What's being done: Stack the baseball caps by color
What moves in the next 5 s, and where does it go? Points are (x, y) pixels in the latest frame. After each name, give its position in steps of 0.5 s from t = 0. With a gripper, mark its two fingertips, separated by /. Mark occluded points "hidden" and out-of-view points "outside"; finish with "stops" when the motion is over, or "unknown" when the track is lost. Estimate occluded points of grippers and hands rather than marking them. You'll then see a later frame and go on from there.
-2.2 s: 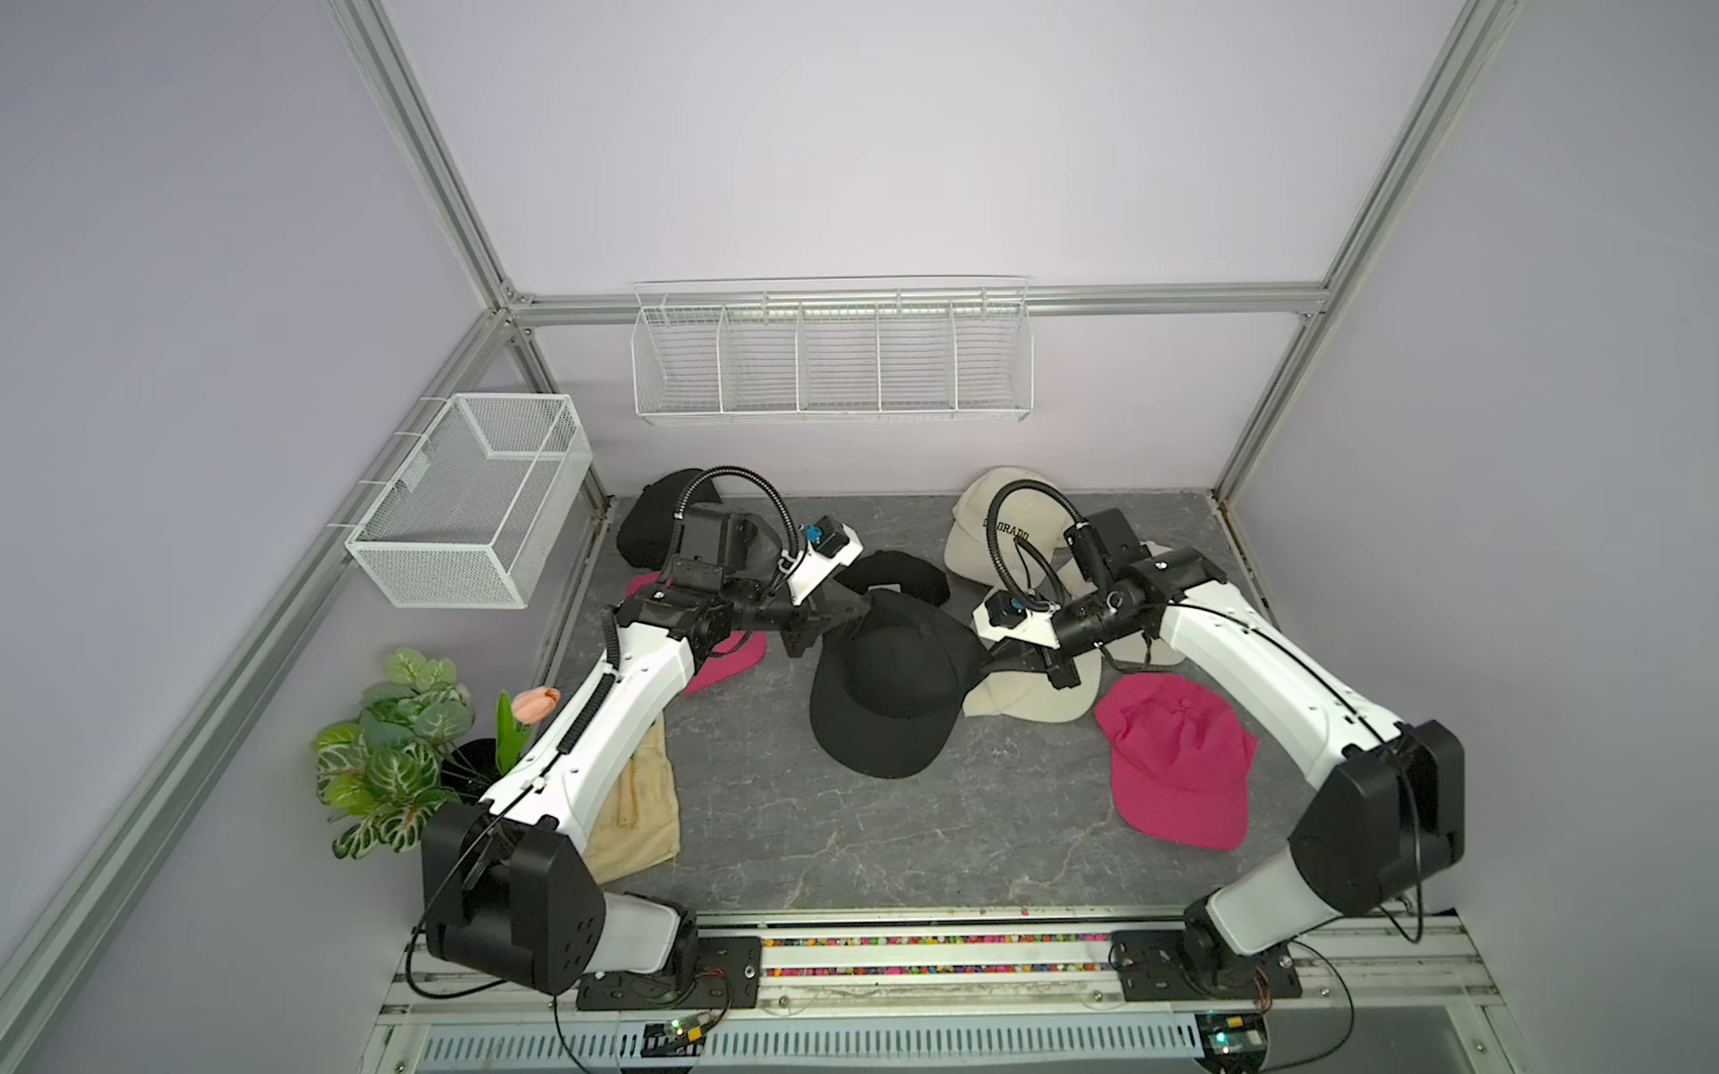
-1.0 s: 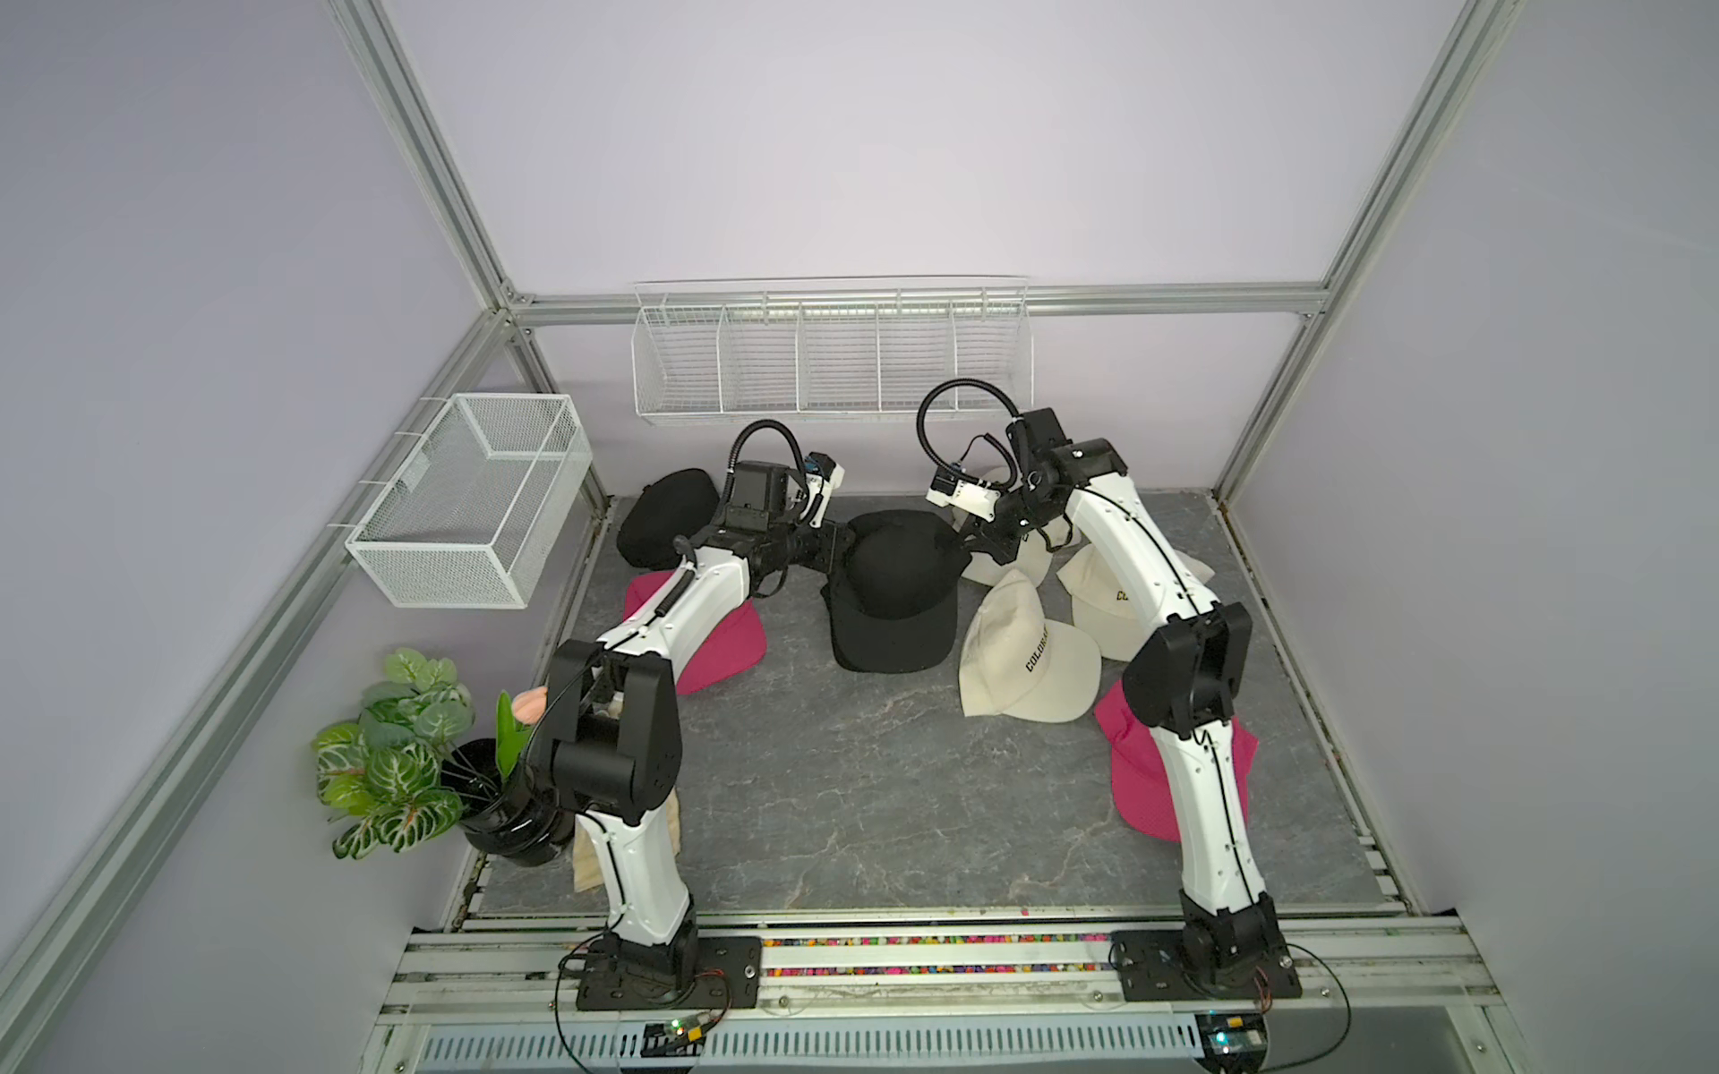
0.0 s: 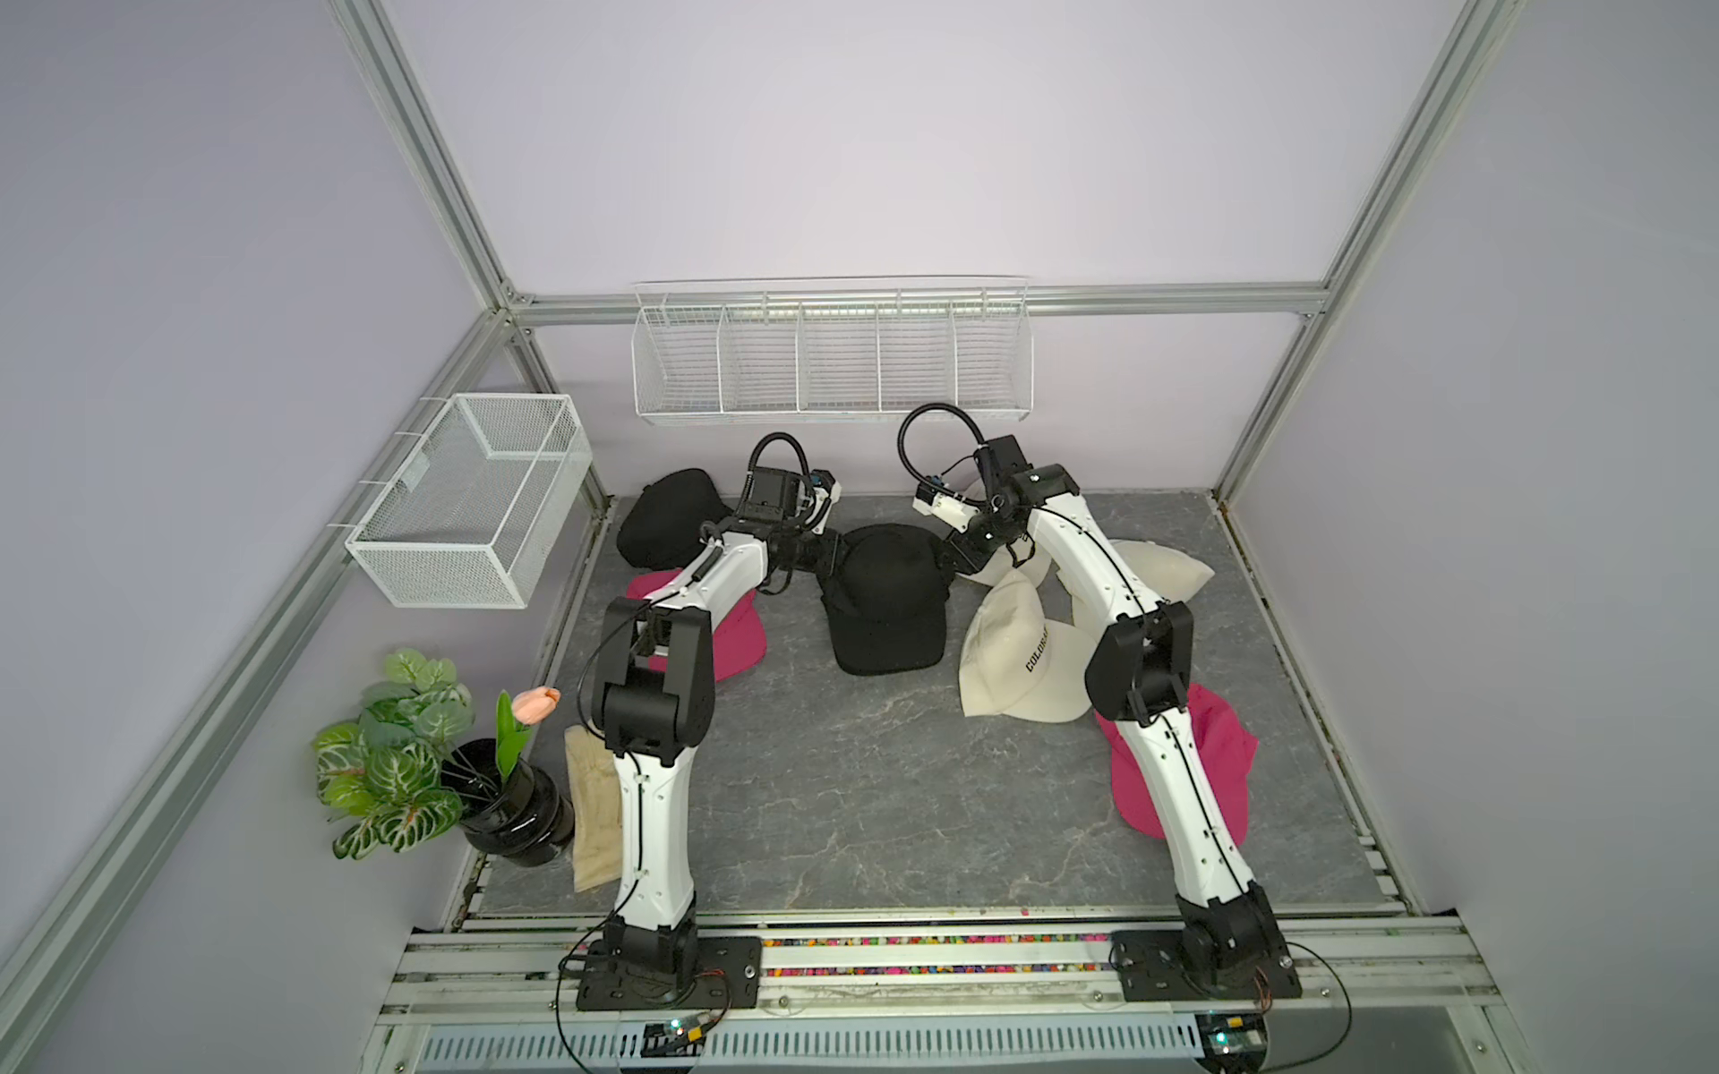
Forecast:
robot's left gripper: (840, 551)/(850, 553) (774, 539)/(825, 543) (742, 572)/(804, 563) (736, 575)/(800, 564) (752, 586)/(812, 574) (807, 634)/(839, 620) (852, 622)/(853, 621) (853, 625)/(854, 624) (844, 644)/(847, 643) (811, 649)/(836, 638) (802, 638)/(846, 621)
robot's right gripper: (938, 565)/(949, 551) (940, 543)/(981, 516) (938, 599)/(986, 593) (875, 633)/(922, 625) (869, 652)/(920, 638) (879, 667)/(931, 659) (889, 663)/(939, 663) (895, 649)/(946, 651) (902, 637)/(953, 637) (910, 620)/(953, 620) (895, 616)/(934, 608)

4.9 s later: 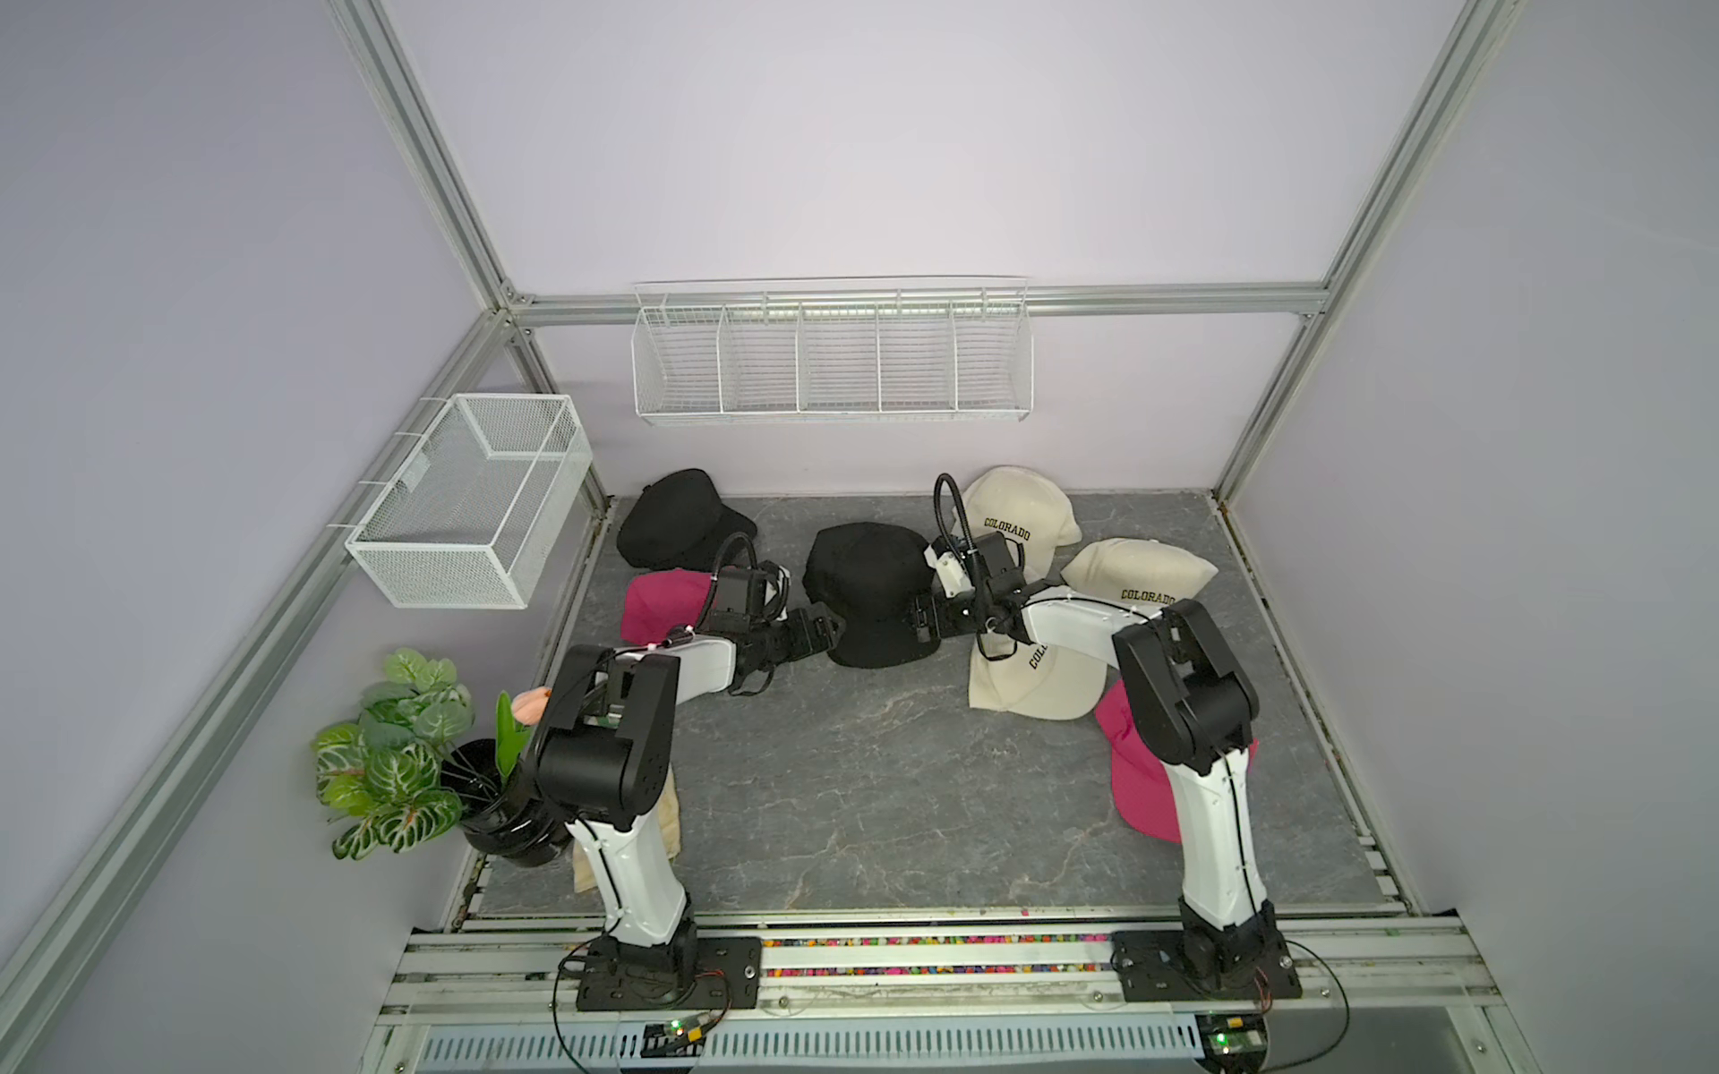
robot's left gripper: (799, 644)/(843, 627) (809, 629)/(842, 617) (807, 630)/(834, 621) (812, 621)/(833, 616) (802, 634)/(838, 624) (776, 586)/(822, 552) (770, 564)/(795, 517) (762, 558)/(773, 509) (727, 565)/(734, 527) (732, 530)/(732, 528) (727, 534)/(746, 496)
robot's right gripper: (900, 620)/(941, 613) (880, 615)/(916, 607) (875, 615)/(917, 610) (875, 633)/(919, 632) (907, 609)/(954, 611) (944, 574)/(994, 574) (988, 566)/(1041, 567) (995, 580)/(1051, 578) stops

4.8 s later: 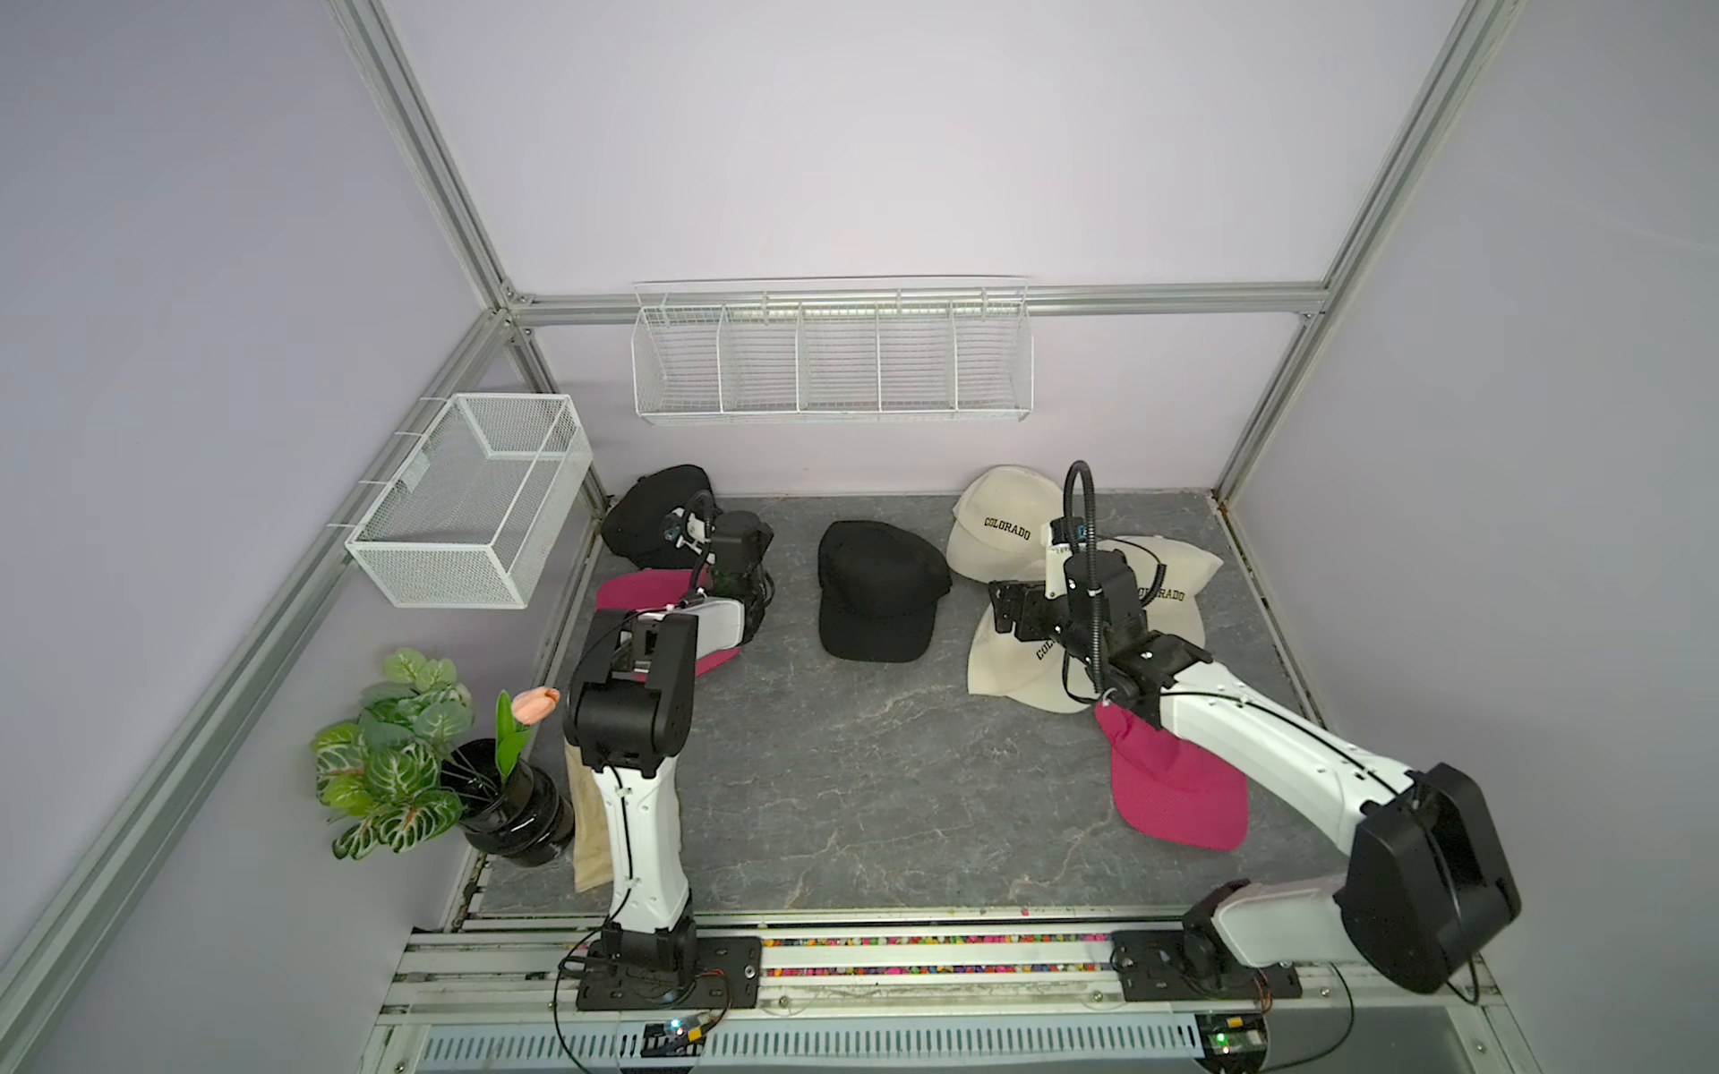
black baseball cap: (663, 518) (662, 518) (659, 517) (672, 511) (702, 508) (731, 513) (805, 502) (878, 517) (911, 538) (926, 539) (934, 550)
robot's left gripper: (736, 526)/(740, 519) (733, 556)/(750, 513) (709, 554)/(714, 524) (709, 523)/(710, 520) (735, 537)/(736, 534) (750, 558)/(752, 555) (786, 561)/(789, 559) (858, 588)/(860, 587) (875, 584)/(876, 583) (888, 585)/(890, 585) (890, 593)/(892, 592)
robot's right gripper: (991, 586)/(1045, 584) (983, 583)/(1037, 581) (975, 578)/(1028, 576) (970, 580)/(1023, 578) (977, 583)/(1030, 583) (980, 571)/(1031, 575) (991, 527)/(1026, 534) (1040, 524)/(1064, 536) (1013, 533)/(1023, 556) (986, 528)/(987, 546) (980, 525)/(973, 534)

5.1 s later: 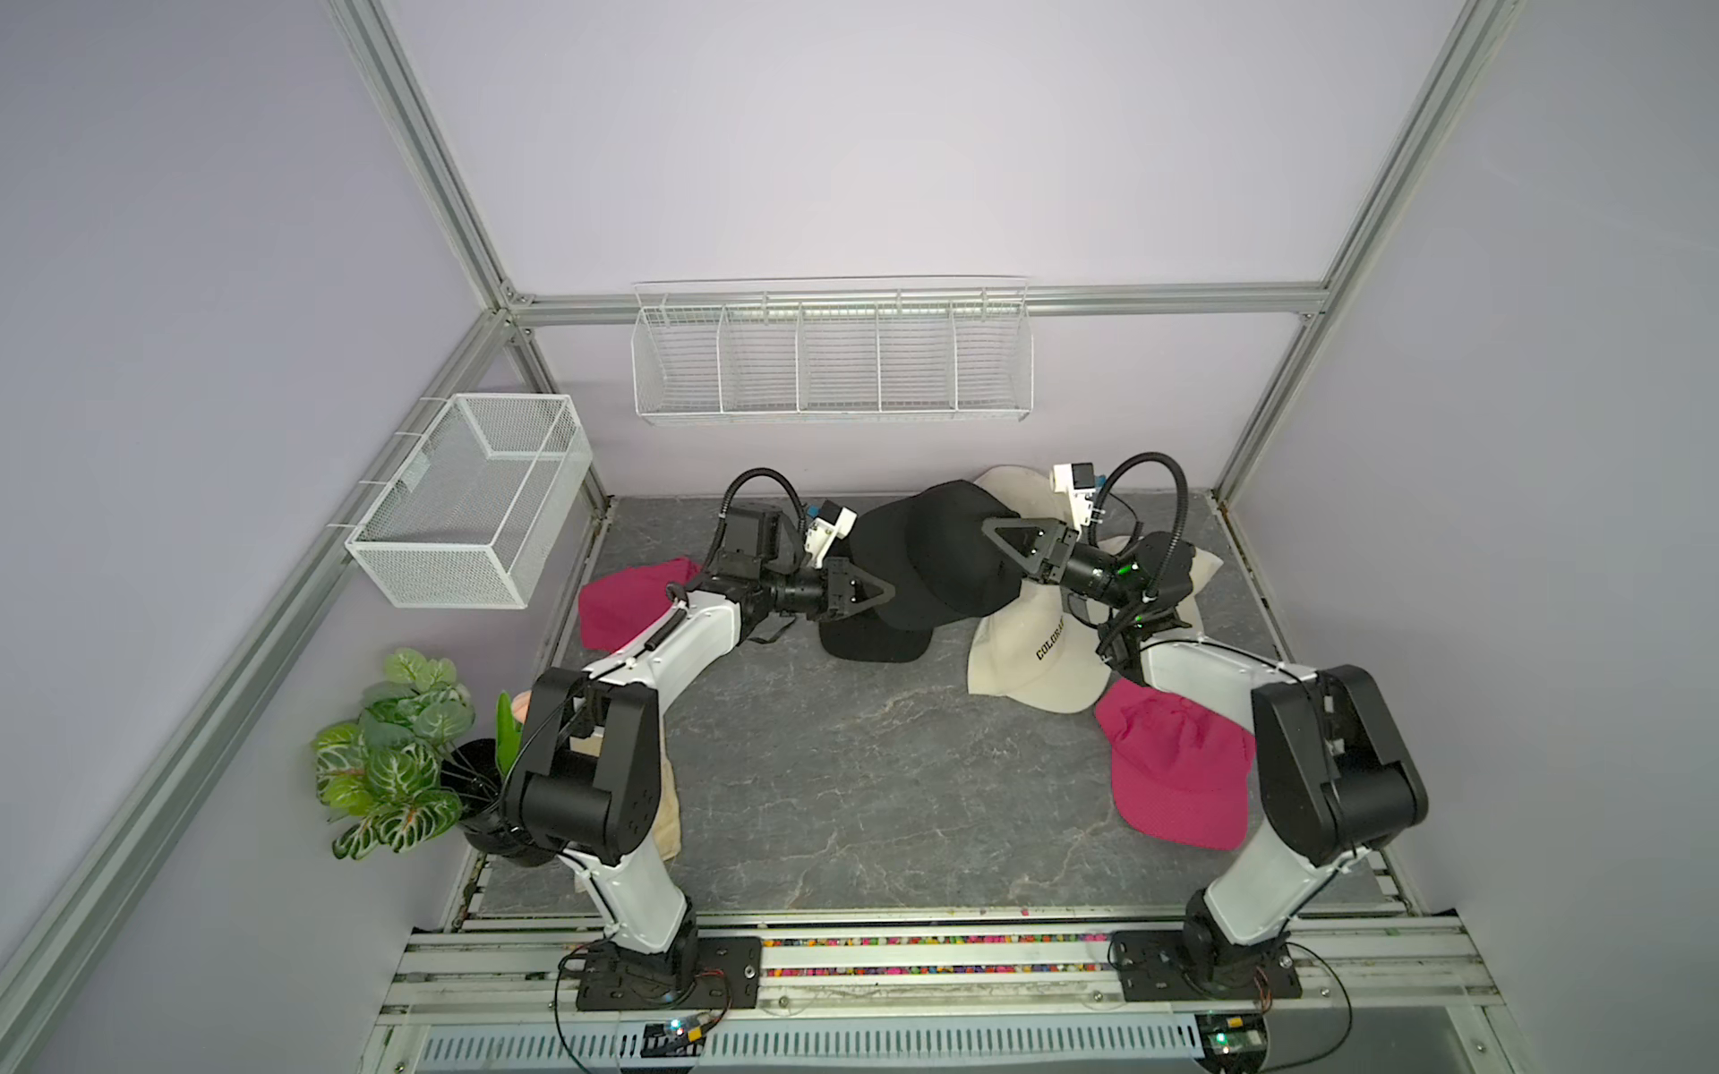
black baseball cap: (935, 553) (937, 551) (937, 545) (937, 543) (948, 551) (973, 578) (975, 615) (965, 695) (960, 701) (945, 702) (922, 705)
robot's left gripper: (890, 594)/(892, 594) (893, 591)/(894, 590) (890, 585)/(891, 584) (891, 584)/(892, 583) (889, 583)/(890, 582) (843, 570)/(877, 557) (826, 528)/(873, 551) (900, 597)/(904, 664) (922, 634)/(921, 678) (925, 664)/(918, 704) (917, 675)/(916, 677)
robot's right gripper: (983, 524)/(976, 530) (987, 532)/(979, 532) (991, 540)/(982, 531) (993, 546)/(986, 533) (986, 527)/(986, 527) (976, 536)/(976, 536) (957, 601)/(958, 600) (962, 716)/(962, 714) (967, 735)/(966, 733) (970, 726)/(969, 723) (977, 716)/(971, 703)

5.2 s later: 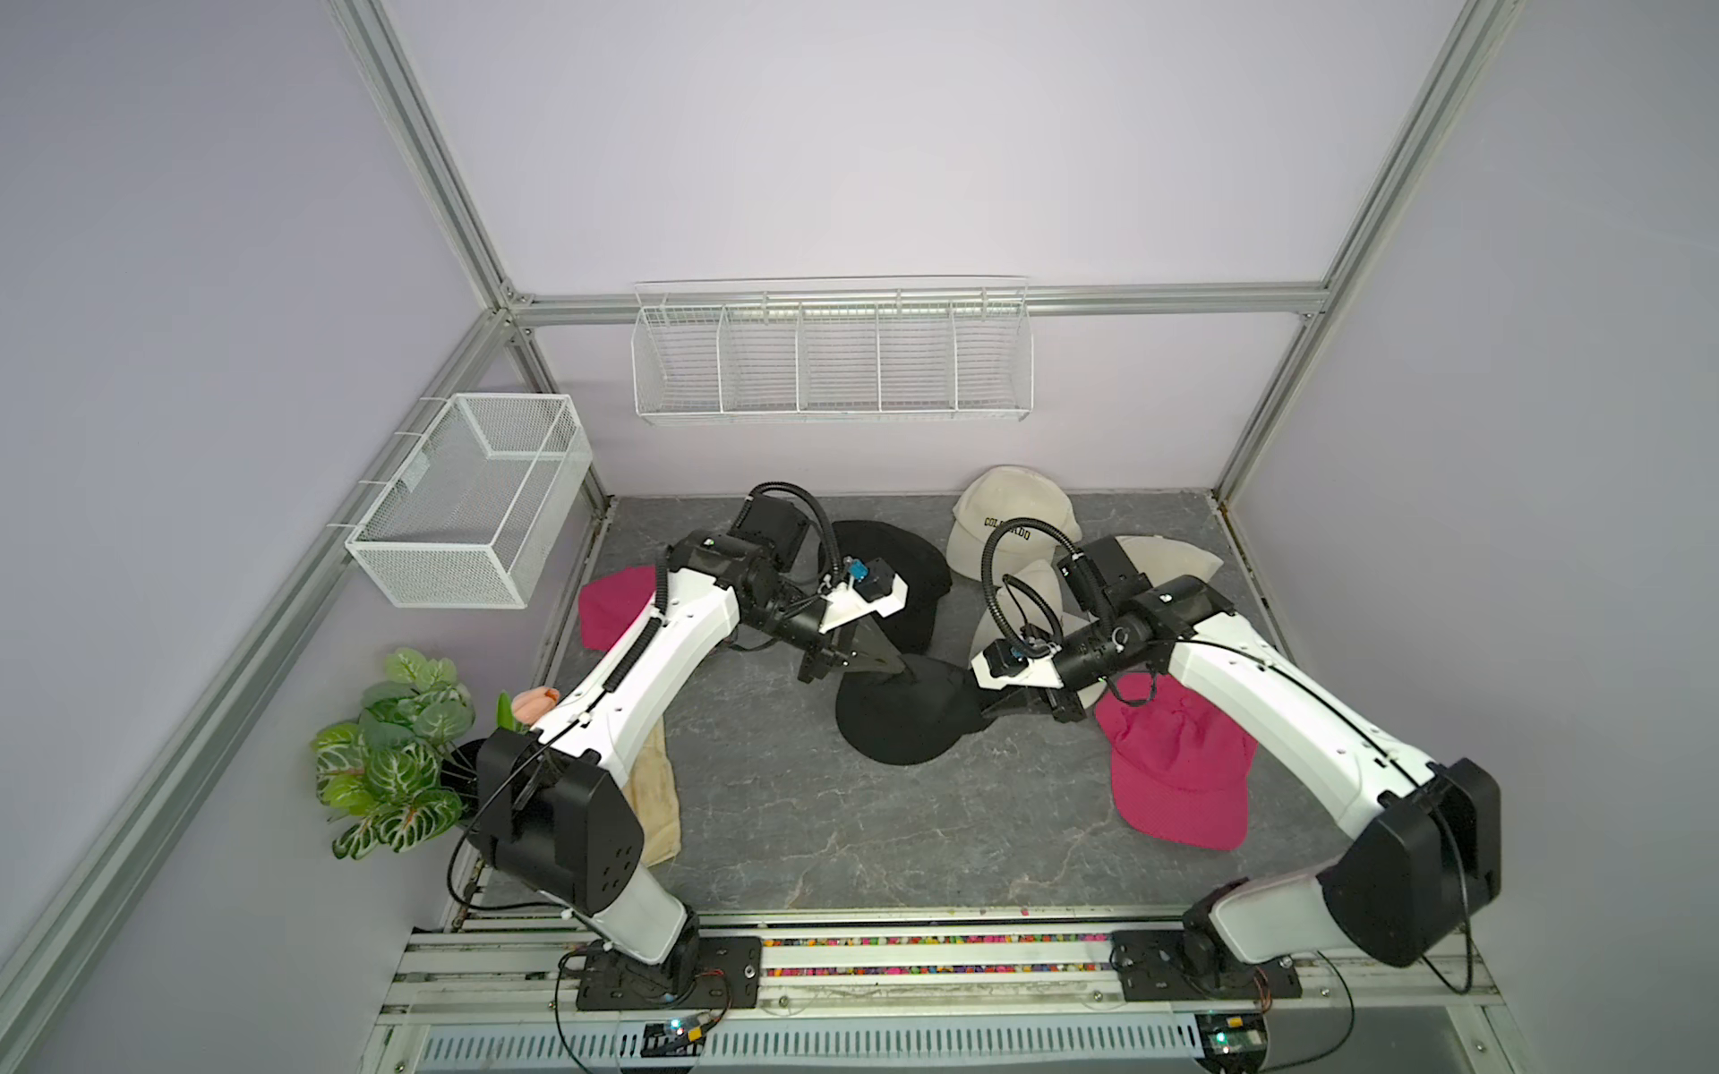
black baseball cap: (913, 706) (916, 702) (919, 698) (905, 651) (888, 588) (884, 585) (884, 588) (884, 601) stops
robot's left gripper: (903, 662)/(902, 665) (893, 655)/(893, 657) (896, 644)/(895, 647) (887, 594)/(888, 596) (867, 540)/(868, 541) (852, 529)/(854, 530) (846, 530)/(854, 534) (774, 506)/(831, 511) (773, 591)/(816, 584) (760, 591)/(812, 569) (755, 566)/(806, 541)
robot's right gripper: (984, 717)/(978, 700) (994, 711)/(989, 695) (994, 701)/(994, 699) (974, 641)/(974, 639) (945, 570)/(945, 568) (932, 550)/(935, 544) (923, 539)/(931, 531) (932, 526)/(973, 512) (955, 576)/(995, 558) (907, 716)/(921, 655) (896, 696)/(895, 653)

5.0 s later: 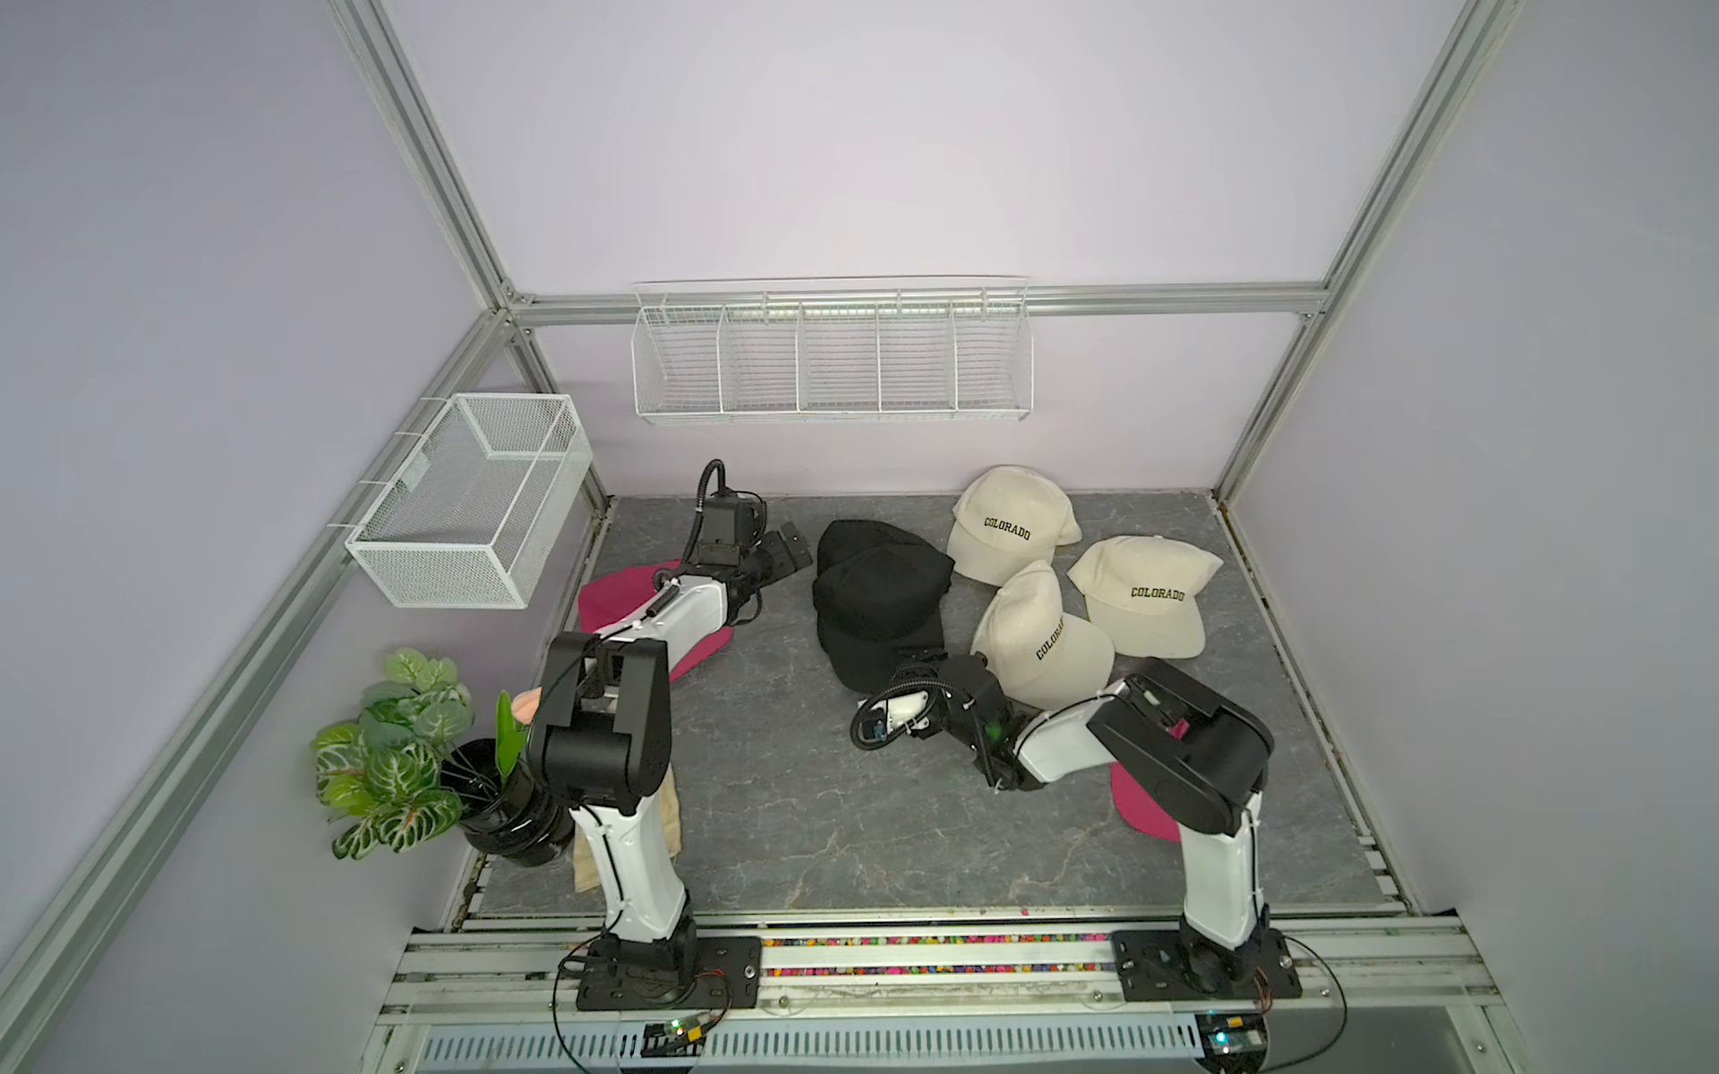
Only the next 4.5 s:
black baseball cap: (884, 612) (883, 604) (882, 586) (886, 539) (881, 575) (886, 580) (884, 575) (865, 570) (848, 548) (848, 543)
robot's left gripper: (755, 567)/(806, 542) (763, 564)/(813, 539) (768, 561)/(817, 536) (760, 560)/(810, 535) (759, 555)/(808, 529) (760, 567)/(809, 541) (752, 588)/(801, 562) (714, 587)/(763, 553) (699, 583)/(750, 548) (694, 583)/(746, 547)
robot's right gripper: (895, 692)/(893, 653) (899, 676)/(899, 665) (896, 639)/(896, 637) (889, 582)/(889, 580) (881, 631)/(881, 629) (883, 636)/(883, 635) (883, 631)/(884, 629) (872, 630)/(872, 628) (848, 587)/(848, 585) (850, 610)/(852, 584)

